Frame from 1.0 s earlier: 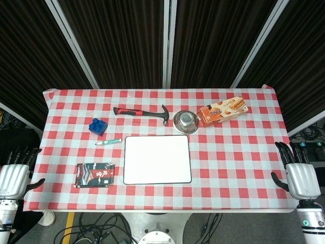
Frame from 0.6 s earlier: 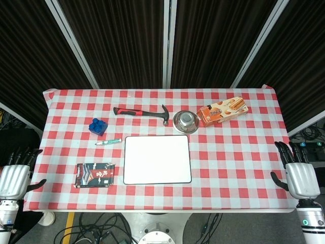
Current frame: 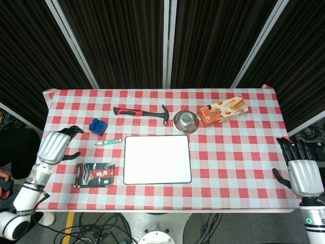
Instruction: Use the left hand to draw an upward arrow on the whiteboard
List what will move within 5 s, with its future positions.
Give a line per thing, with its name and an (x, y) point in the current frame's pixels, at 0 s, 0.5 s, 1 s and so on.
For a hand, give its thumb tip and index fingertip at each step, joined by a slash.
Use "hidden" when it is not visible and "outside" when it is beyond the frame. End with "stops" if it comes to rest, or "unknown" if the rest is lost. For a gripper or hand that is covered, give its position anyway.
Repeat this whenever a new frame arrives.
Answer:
green and white marker: (109, 142) (109, 142) (109, 142) (109, 142) (109, 143) (109, 143) (112, 142) (127, 147) (141, 155) (144, 153) (147, 152)
left robot hand: (80, 153)/(83, 132) (108, 147)/(111, 135) (112, 146)/(115, 137) (112, 146)/(115, 139) (113, 147)/(116, 142) (113, 147)/(115, 142) (116, 145)/(118, 140) (131, 150)/(132, 143) (145, 158)/(147, 151) (148, 155)/(149, 149) (151, 154)/(152, 148)
right robot hand: (274, 169)/(277, 138) (273, 170)/(277, 139) (275, 171)/(279, 140) (277, 172)/(281, 141) (278, 172)/(282, 141) (278, 172)/(283, 142) (279, 173)/(284, 142) (276, 173)/(281, 142) (274, 174)/(277, 144) stops

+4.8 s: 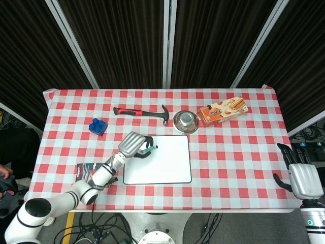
green and white marker: (146, 150) (148, 155) (149, 157) (151, 154) (160, 154) (171, 157) (160, 154) (154, 154) (157, 163) (152, 165) (129, 151)
left robot hand: (150, 152)/(151, 146) (152, 157)/(153, 150) (152, 159)/(153, 153) (155, 156)/(155, 150) (164, 156)/(165, 150) (175, 159)/(177, 153) (164, 156)/(165, 150) (158, 156)/(158, 150) (160, 165)/(161, 158) (156, 167)/(157, 161) (133, 153)/(134, 147)
right robot hand: (274, 174)/(278, 144) (274, 175)/(278, 145) (276, 176)/(279, 145) (277, 176)/(282, 145) (281, 176)/(286, 145) (286, 177)/(291, 146) (282, 176)/(286, 146) stops

